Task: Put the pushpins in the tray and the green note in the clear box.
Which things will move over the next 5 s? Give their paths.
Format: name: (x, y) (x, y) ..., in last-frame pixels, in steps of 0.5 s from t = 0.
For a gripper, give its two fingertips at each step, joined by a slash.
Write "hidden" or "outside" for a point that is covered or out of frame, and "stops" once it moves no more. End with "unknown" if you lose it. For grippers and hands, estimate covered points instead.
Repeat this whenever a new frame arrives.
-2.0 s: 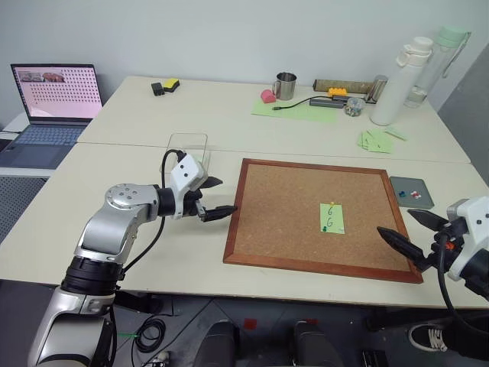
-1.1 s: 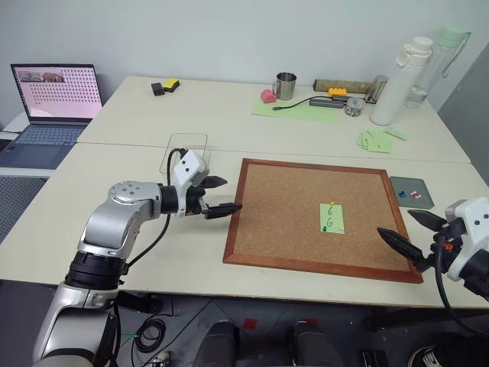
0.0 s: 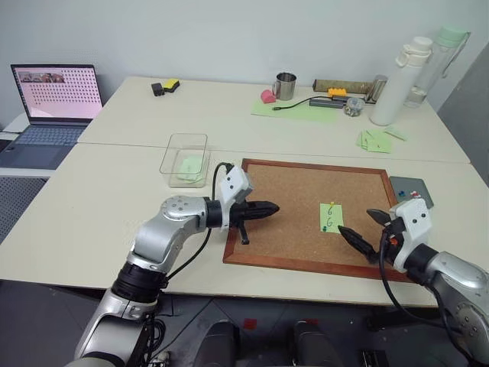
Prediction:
yellow pushpin: (332, 203) (333, 204) (333, 204) (336, 201) (339, 198) (352, 190) hidden (403, 183) hidden (400, 182) (400, 182)
left gripper: (280, 209)/(277, 206) (286, 222)/(283, 219) (286, 222)/(284, 220) (287, 223)/(285, 221) (288, 223)/(286, 220) (289, 222)/(287, 220) (287, 222)/(284, 220) (280, 222)/(279, 220) stops
right gripper: (338, 226)/(366, 210) (323, 215)/(351, 203) (321, 206)/(341, 201) (328, 202)/(339, 198) (335, 198)/(341, 194) (351, 190)/(353, 187) (400, 180)/(403, 177) (403, 180)/(407, 178) (392, 174)/(407, 172) (325, 222)/(338, 214) (327, 225)/(335, 219)

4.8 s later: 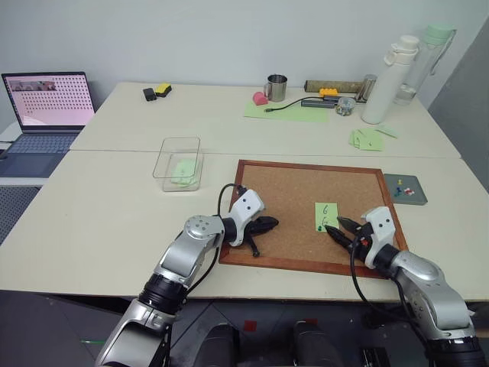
white pushpin: (335, 227) (333, 226) (375, 196) (400, 180) (400, 185) hidden (401, 188) stops
green pushpin: (319, 228) (319, 228) (319, 228) (319, 228) (319, 228) (319, 228) hidden (316, 226) (316, 213) (312, 206) (296, 202)
green paper note: (327, 217) (327, 217) (326, 217) (325, 216) (325, 216) (325, 216) (325, 216) (325, 216) (325, 203) (319, 191) (302, 184)
left gripper: (279, 222)/(277, 220) (279, 222)/(277, 220) (279, 222)/(277, 220) (278, 223)/(276, 220) (276, 223)/(274, 220) (276, 223)/(274, 220) (276, 223)/(274, 220) (276, 223)/(274, 220) (276, 222)/(274, 220) (290, 204)/(289, 201) (299, 191)/(300, 188)
right gripper: (325, 226)/(337, 217) (330, 225)/(332, 222) (373, 194)/(375, 191) (399, 178)/(401, 174) (388, 183)/(393, 180) (350, 199)/(360, 193) (309, 224)/(318, 216) (313, 227)/(316, 223) (313, 213)/(316, 210) (309, 207)/(311, 204) (292, 204)/(295, 200)

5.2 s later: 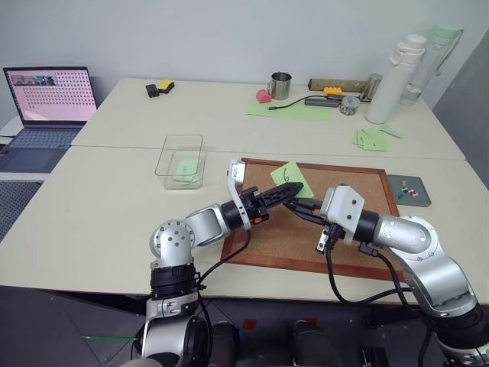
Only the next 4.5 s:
green pushpin: (287, 202) (284, 200) (281, 191) hidden hidden (410, 186) hidden (407, 198) (408, 199) hidden
green paper note: (292, 183) (287, 181) (278, 194) (299, 192) (329, 206) (321, 212) (270, 177) (183, 139) (190, 163) (185, 164)
left gripper: (301, 188)/(303, 184) (298, 183)/(300, 180) (288, 197)/(288, 194) (309, 196)/(308, 193) (336, 211)/(335, 209) (328, 216)/(326, 214) (279, 181)/(276, 179) (187, 140)/(183, 137) (200, 159)/(196, 152) (248, 190)/(237, 180)
right gripper: (283, 203)/(285, 199) (279, 203)/(280, 199) (279, 193)/(283, 189) (361, 166)/(364, 162) (412, 184)/(414, 181) (407, 178)/(409, 174) (367, 175)/(381, 170) (293, 182)/(306, 170) (298, 185)/(311, 173) (325, 196)/(337, 184)

